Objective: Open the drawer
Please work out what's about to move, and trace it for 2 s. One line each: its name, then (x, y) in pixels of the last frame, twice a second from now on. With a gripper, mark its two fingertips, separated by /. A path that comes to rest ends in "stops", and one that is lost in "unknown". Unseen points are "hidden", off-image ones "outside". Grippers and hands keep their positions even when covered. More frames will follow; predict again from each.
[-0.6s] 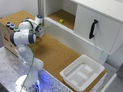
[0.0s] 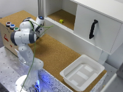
wooden drawer with black handle: (28, 35) (28, 35) (28, 35) (30, 36) (33, 39)
gripper: (38, 36)/(34, 32) (36, 35)/(35, 33) (36, 35)/(35, 34) (38, 36)/(37, 35) (42, 38)/(41, 37)

